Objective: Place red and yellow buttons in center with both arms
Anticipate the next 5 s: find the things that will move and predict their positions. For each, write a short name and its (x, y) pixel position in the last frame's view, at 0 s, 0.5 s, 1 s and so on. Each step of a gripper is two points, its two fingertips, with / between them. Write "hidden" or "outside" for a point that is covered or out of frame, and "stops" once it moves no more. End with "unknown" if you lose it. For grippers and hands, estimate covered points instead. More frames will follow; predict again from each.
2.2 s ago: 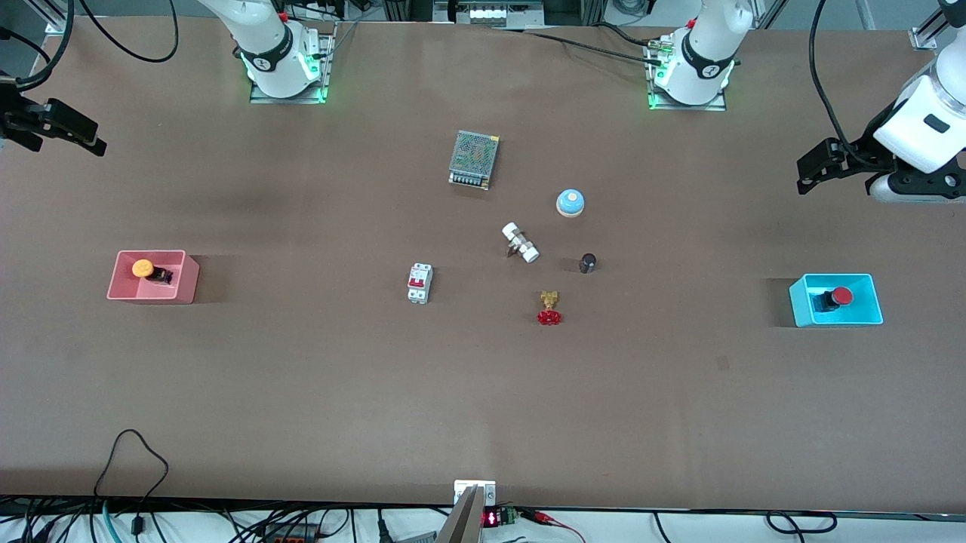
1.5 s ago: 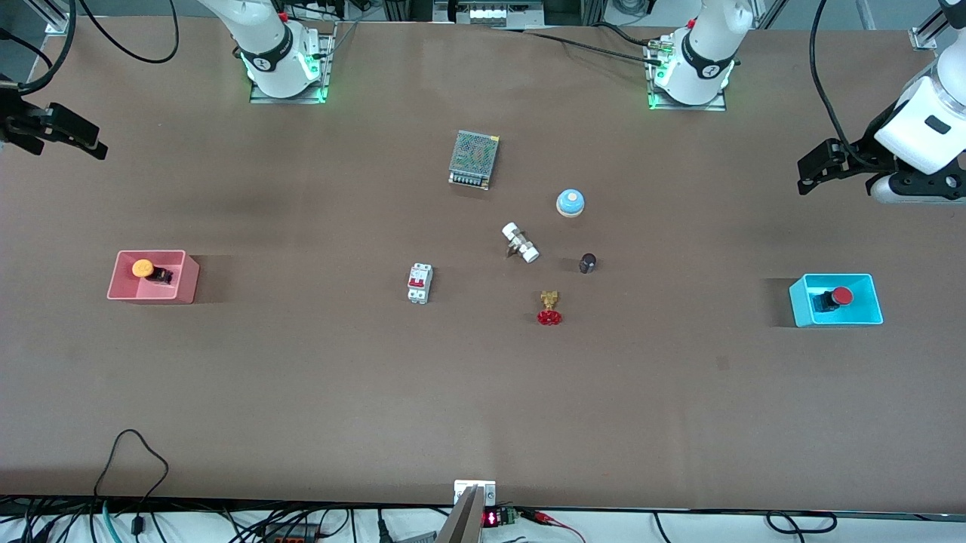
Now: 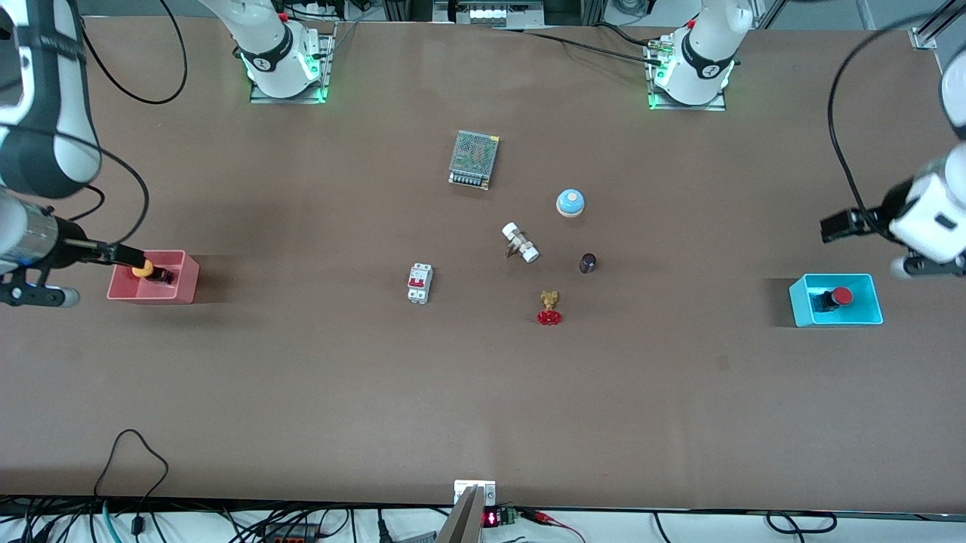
red push button: (836, 299) (836, 299) (836, 299) (836, 299) (836, 299) (836, 299) (836, 299) (838, 299) (852, 299) (768, 301) (672, 293)
robot's left gripper: (827, 239)/(885, 234) (850, 293)/(903, 292) (839, 303)/(887, 305) (829, 297)/(872, 300) (824, 301)/(861, 303) (823, 305)/(851, 307) (826, 304)/(842, 306) (828, 306)/(844, 307) (848, 304)/(866, 306) (761, 310)/(778, 310) (662, 296)/(678, 295)
robot's right gripper: (90, 258)/(141, 263) (106, 263)/(151, 266) (113, 271)/(157, 272) (124, 271)/(165, 272) (128, 271)/(169, 271) (132, 271)/(172, 271) (135, 271)/(171, 271) (142, 271)/(166, 271) (145, 271)/(164, 271) (145, 270)/(162, 270) (113, 266)/(133, 264)

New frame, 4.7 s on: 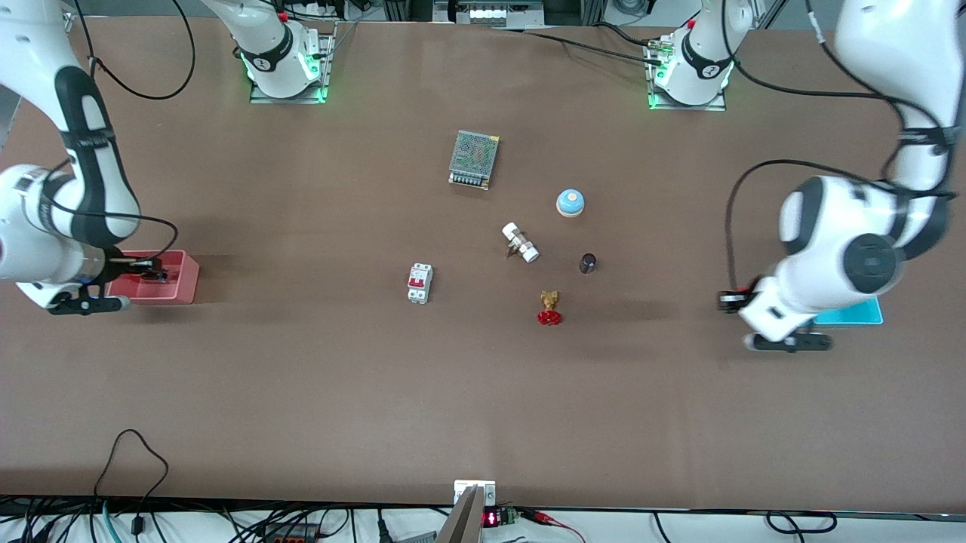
yellow push button: (146, 268) (129, 261) (238, 278) (303, 296) (335, 303) stops
red push button: (732, 302) (644, 290) stops
robot's left gripper: (727, 307)/(743, 307) (647, 294)/(662, 293) (641, 295)/(656, 293) (633, 294)/(666, 291) (633, 297)/(670, 293) (673, 297)/(718, 290) (756, 250)/(815, 247) (771, 226)/(834, 229) (773, 216)/(832, 223) (791, 240)/(854, 246) (801, 248)/(867, 254)
robot's right gripper: (139, 269)/(156, 269) (121, 264)/(142, 264) (231, 273)/(248, 278) (294, 290)/(310, 297) (327, 297)/(342, 304) (327, 299)/(348, 309) (298, 299)/(337, 318) (214, 268)/(259, 283) (94, 267)/(144, 277) (40, 223)/(98, 229) (38, 221)/(97, 227)

